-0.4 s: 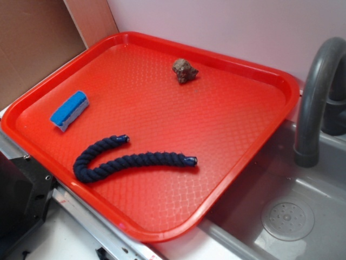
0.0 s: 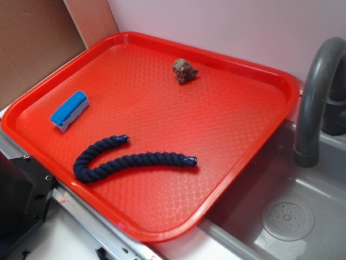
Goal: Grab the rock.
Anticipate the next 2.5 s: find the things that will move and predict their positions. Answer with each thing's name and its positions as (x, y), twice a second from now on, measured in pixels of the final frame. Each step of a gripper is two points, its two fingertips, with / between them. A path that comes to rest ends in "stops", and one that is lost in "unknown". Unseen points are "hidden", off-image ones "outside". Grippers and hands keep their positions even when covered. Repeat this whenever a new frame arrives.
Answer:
robot's right gripper: outside (37, 5)/(69, 9) (118, 38)/(154, 44) (156, 61)/(193, 65) (165, 63)/(200, 65) (174, 65)/(208, 67)

